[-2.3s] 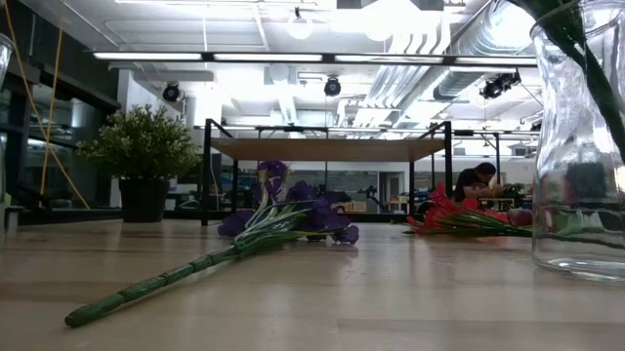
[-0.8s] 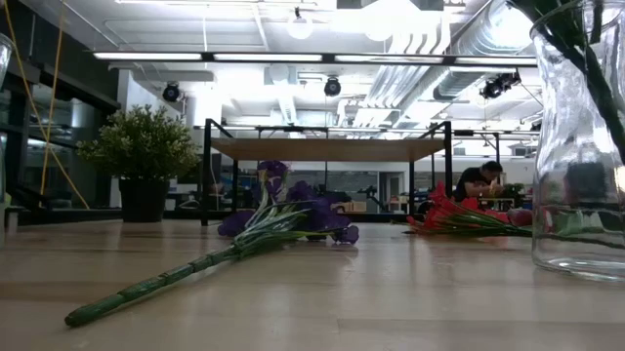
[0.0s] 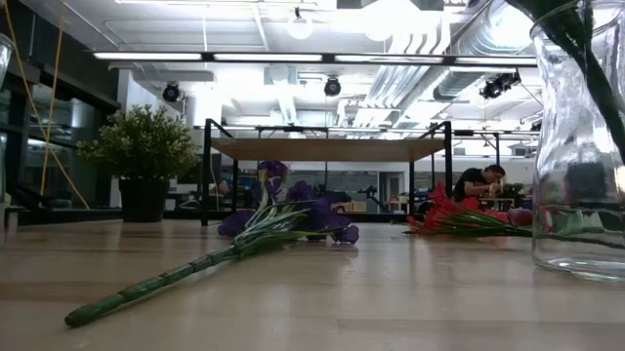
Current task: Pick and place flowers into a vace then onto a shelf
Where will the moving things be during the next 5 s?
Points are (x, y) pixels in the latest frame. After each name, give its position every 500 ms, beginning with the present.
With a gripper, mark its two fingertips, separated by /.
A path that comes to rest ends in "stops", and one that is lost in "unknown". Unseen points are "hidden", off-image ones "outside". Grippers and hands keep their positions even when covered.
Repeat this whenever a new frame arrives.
green-stemmed artificial flower: (588, 24) (589, 24) (592, 26) (594, 28) (603, 39) (607, 52) (611, 66) (611, 93) (609, 121) (607, 134) (607, 137)

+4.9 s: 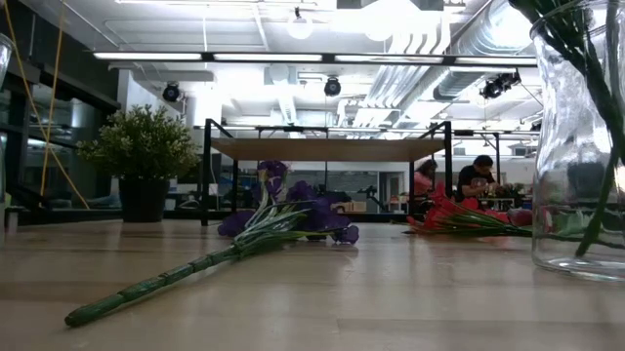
black robot gripper: outside outside outside outside outside outside (228, 68)/(248, 53) (226, 80)/(259, 60) (222, 101)/(277, 73) (228, 125)/(306, 90) (224, 176)/(309, 154)

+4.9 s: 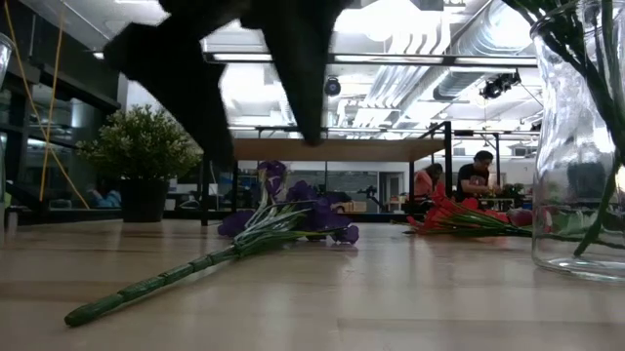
purple artificial flower bunch: (258, 232) (258, 232) (258, 232) (258, 232) (258, 232) (260, 232) (272, 233) (283, 233) (239, 230) (207, 219) (224, 154)
black robot gripper: (228, 171)/(313, 144) (209, 200)/(290, 192) (207, 215)/(280, 226) (202, 234)/(274, 249) (198, 249)/(269, 268) (203, 252)/(265, 268) (213, 256)/(247, 265) (222, 260)/(233, 263) (162, 260)/(172, 262) (131, 242)/(140, 244) (161, 166)/(170, 168)

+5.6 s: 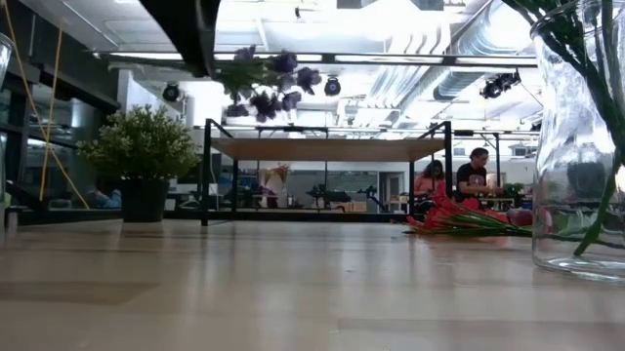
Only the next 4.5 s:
purple artificial flower bunch: (244, 76) (263, 37) (278, 5) hidden hidden hidden hidden hidden hidden hidden

